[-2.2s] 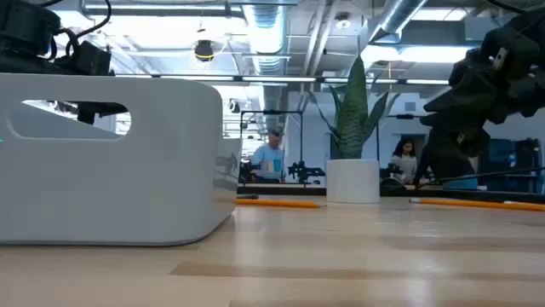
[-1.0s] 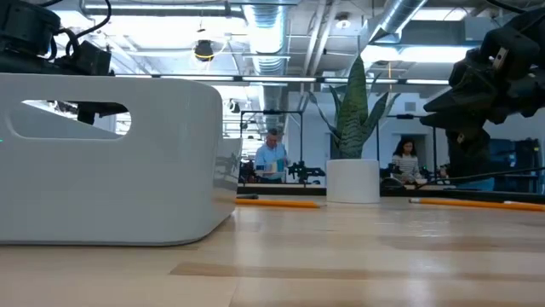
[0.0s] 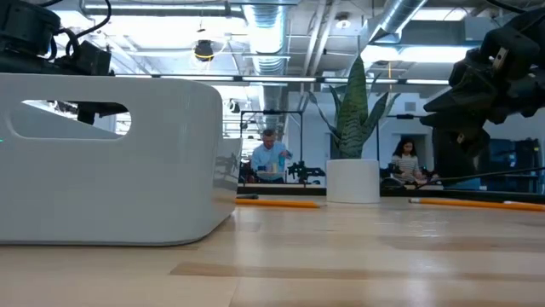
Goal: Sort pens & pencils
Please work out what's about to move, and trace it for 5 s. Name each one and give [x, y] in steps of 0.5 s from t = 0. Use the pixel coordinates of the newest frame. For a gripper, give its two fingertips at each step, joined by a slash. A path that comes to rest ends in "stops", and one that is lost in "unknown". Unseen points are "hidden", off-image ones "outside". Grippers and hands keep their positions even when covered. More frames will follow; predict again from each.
right gripper: [423, 107]/[420, 120] [423, 107]/[420, 120] [423, 107]/[420, 120] [423, 107]/[420, 120] [423, 107]/[420, 120] [421, 108]/[419, 121] [412, 112]/[414, 126] [409, 113]/[413, 129] [407, 107]/[413, 130] [407, 87]/[410, 113] [416, 46]/[419, 72]

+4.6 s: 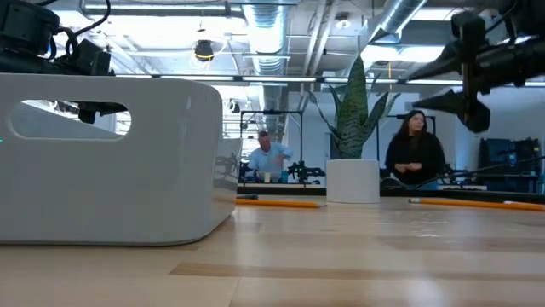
right gripper: [407, 78]/[412, 105] [418, 38]/[421, 64] [416, 0]/[416, 12] [449, 0]/[433, 18] [455, 6]/[461, 24] [464, 16]/[494, 28] [509, 28]/[533, 23] outside outside outside outside

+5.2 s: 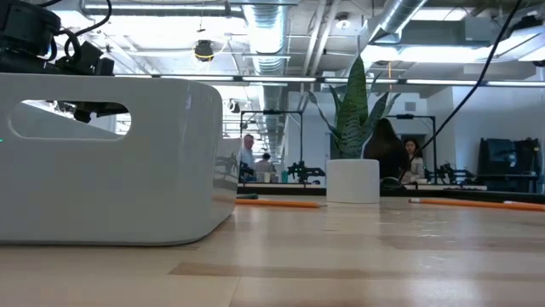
white plastic bin: hidden hidden hidden hidden [501, 124] [443, 100] [440, 126] [411, 153] [374, 153] stops
left gripper: [142, 98]/[141, 108] [142, 98]/[141, 108] [142, 98]/[141, 108] [142, 98]/[140, 108] [143, 99]/[140, 108] [143, 99]/[140, 108] [143, 99]/[140, 108] [143, 99]/[140, 108] [143, 99]/[140, 108] [143, 98]/[140, 108] [141, 87]/[140, 101]

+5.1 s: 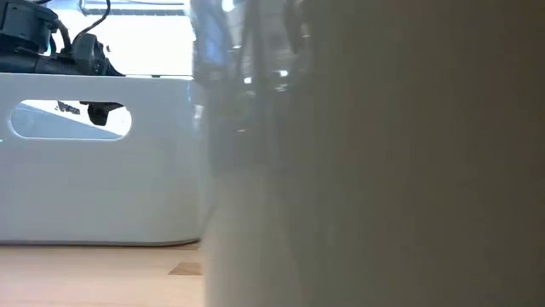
left gripper: [141, 84]/[141, 100] [140, 84]/[140, 101] [136, 88]/[138, 104] [141, 85]/[141, 105] [147, 75]/[143, 101] [147, 46]/[148, 71] [160, 52]/[156, 67] [178, 82]/[158, 85] [187, 111]/[154, 106] [182, 127]/[153, 123] [177, 140]/[156, 137]

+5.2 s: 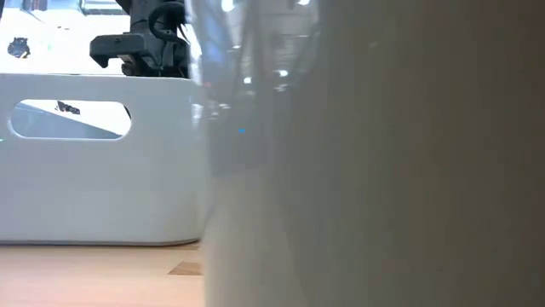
white plastic bin: [114, 159] [112, 140] [111, 121] [115, 78] [123, 61] [127, 130] [133, 156] [136, 155] [131, 156] [123, 157] [121, 155]
white plastic bin: [372, 153] [372, 153] [372, 153] [372, 153] [372, 153] [415, 153] [433, 153] stops
left gripper: [175, 145]/[157, 143] [171, 129]/[154, 127] [167, 113]/[152, 111] [175, 47]/[160, 45] [194, 17]/[181, 15] outside outside outside outside outside outside

